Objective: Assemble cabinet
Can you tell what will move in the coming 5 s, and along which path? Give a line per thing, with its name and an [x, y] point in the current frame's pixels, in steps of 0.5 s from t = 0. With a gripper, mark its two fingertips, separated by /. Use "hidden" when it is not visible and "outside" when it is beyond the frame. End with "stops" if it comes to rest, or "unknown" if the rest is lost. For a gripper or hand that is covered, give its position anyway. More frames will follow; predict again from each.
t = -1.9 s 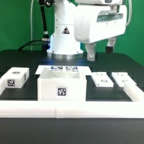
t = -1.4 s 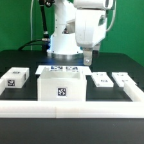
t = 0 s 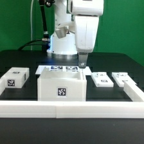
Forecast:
white cabinet body: [62, 85] [62, 85] [62, 85] [63, 85] [63, 84] [62, 84] [66, 86] [75, 89] [86, 91] [102, 92] [112, 93]
gripper: [82, 67]/[80, 60] [73, 68]/[73, 61] [72, 75]/[72, 67] [72, 79]/[72, 71] [72, 76]/[72, 74] [72, 75]/[72, 75] [74, 76]/[74, 75] [89, 81]/[88, 81] [92, 81]/[92, 81] [109, 82]/[109, 82] [116, 83]/[115, 82]

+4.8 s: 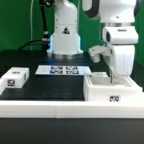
white cabinet door: hidden hidden hidden [124, 79] [124, 79] [124, 79] [124, 79] [124, 79] [124, 78] [124, 76] [124, 74]
gripper: [115, 83]/[115, 83] [116, 84]/[114, 82] [117, 87]/[112, 79] [117, 81]/[112, 73] [120, 68]/[117, 62] [119, 69]/[117, 63] [124, 76]/[121, 69] [123, 79]/[121, 71] [122, 77]/[121, 75] [122, 76]/[121, 75] [120, 69]/[120, 68]

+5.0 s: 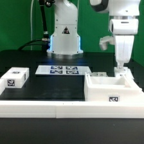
white cabinet door: [124, 74] [115, 70] [114, 70] [114, 70] [114, 71] [114, 71] [114, 71] [114, 70] stops
gripper: [120, 69]/[120, 68] [110, 65]/[110, 65] [111, 65]/[111, 65] [111, 65]/[111, 65] [111, 66]/[111, 65] [111, 66]/[110, 66] [111, 65]/[111, 65] [111, 65]/[111, 65] [111, 65]/[111, 64] stops

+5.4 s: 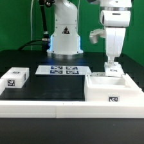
white cabinet door: [114, 69] [115, 71] [116, 73] [118, 76] [121, 81] stops
gripper: [111, 64]/[111, 64] [112, 66]/[112, 66] [112, 67]/[111, 66] [113, 72]/[113, 71] [116, 76]/[115, 76] [116, 77]/[116, 76] [116, 79]/[115, 75] [117, 81]/[114, 73] [110, 61]/[108, 56] [108, 62]/[107, 56] [107, 63]/[105, 57]

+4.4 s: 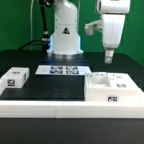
white cabinet door: [102, 80] [102, 80] [102, 80] [102, 80] [102, 80] [102, 80] [102, 80] [103, 79] [100, 74] [98, 68] [97, 67]
gripper: [108, 62]/[107, 56] [107, 63]/[106, 57] [104, 70]/[101, 63] [102, 74]/[100, 66] [103, 75]/[100, 67] [102, 79]/[100, 71] [101, 77]/[100, 74] [101, 76]/[101, 75] [99, 68]/[99, 67] [97, 64]/[97, 64] [96, 63]/[96, 63]

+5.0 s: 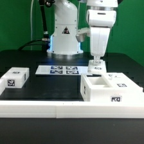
white cabinet body: [110, 93] [110, 93] [111, 93] [111, 93] [111, 93] [112, 93] [112, 93] [114, 93] stops
white cabinet door: [121, 82] [121, 82] [122, 82] [122, 82] [122, 82] [123, 82] [123, 82] [125, 82] stops
white cabinet door: [97, 67] [94, 67] [94, 68] [94, 69] [95, 72] [97, 74] [97, 75] [102, 80] [103, 83] stops
gripper: [96, 63]/[96, 63] [93, 63]/[93, 63] [93, 64]/[92, 63] [92, 65]/[92, 65] [92, 66]/[92, 65] [95, 71]/[94, 70] [95, 71]/[95, 70] [99, 76]/[99, 75] [101, 78]/[100, 77] [102, 81]/[99, 75] [103, 83]/[98, 74]

